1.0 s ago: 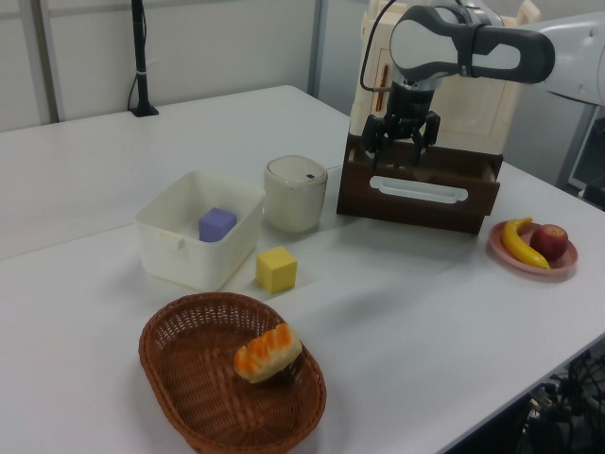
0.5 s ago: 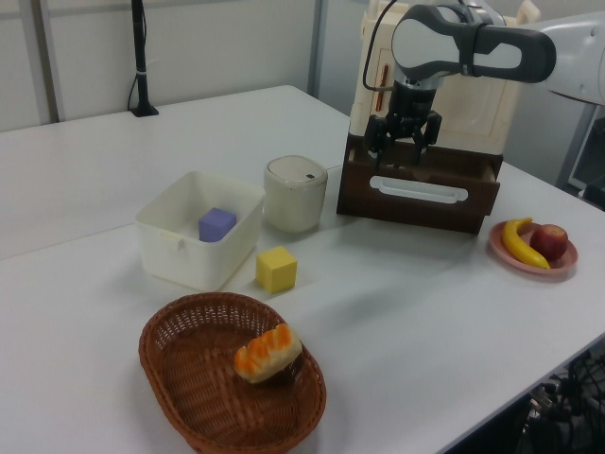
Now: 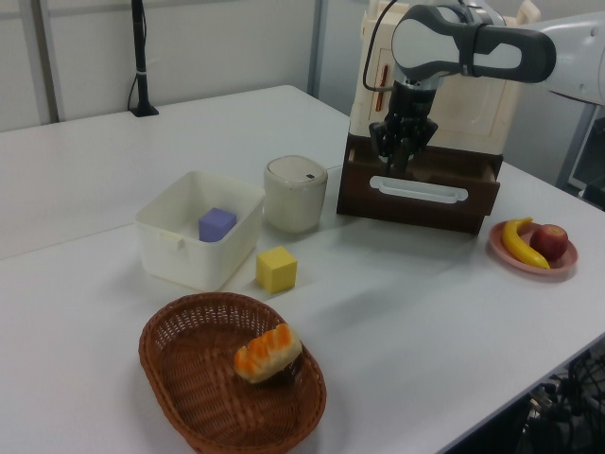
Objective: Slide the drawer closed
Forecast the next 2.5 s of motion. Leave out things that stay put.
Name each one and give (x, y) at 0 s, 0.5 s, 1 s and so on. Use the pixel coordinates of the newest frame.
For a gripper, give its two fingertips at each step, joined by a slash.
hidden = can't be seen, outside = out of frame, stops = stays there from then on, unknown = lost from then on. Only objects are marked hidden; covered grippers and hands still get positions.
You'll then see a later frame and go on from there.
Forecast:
brown drawer with white handle: (421, 182) (421, 182) (421, 181) (422, 176) (423, 168) (423, 168)
gripper: (401, 169)/(385, 171) (403, 178)/(403, 178) (398, 206)/(398, 206) (406, 194)/(405, 194) (413, 180)/(412, 180) (411, 178)/(405, 179)

